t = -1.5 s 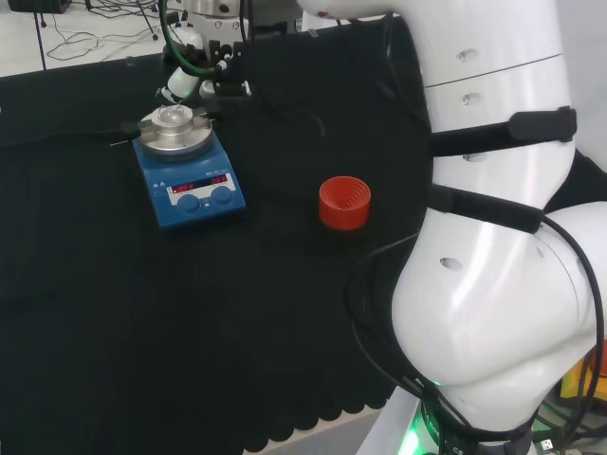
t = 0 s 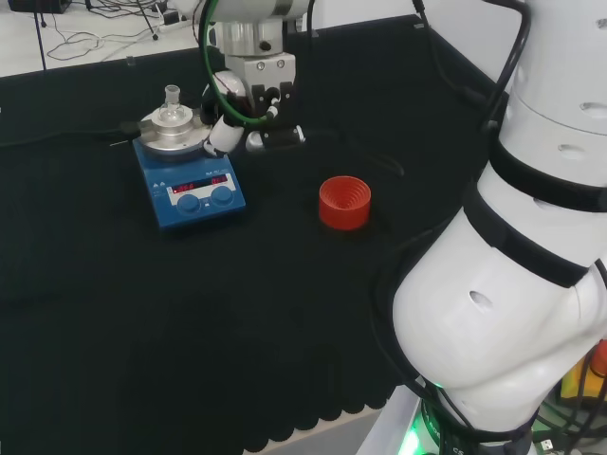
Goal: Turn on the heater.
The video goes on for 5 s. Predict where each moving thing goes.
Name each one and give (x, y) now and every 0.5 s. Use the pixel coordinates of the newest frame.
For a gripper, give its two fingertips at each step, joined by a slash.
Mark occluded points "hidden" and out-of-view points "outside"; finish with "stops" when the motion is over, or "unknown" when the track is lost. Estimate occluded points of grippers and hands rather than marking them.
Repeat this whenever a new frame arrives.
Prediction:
robot gripper: (205, 121)/(211, 151) (201, 149)/(208, 177) (199, 168)/(211, 190) (191, 182)/(209, 200) (188, 187)/(208, 206) (186, 193)/(208, 212) (185, 195)/(207, 213) (185, 198)/(206, 214) stops

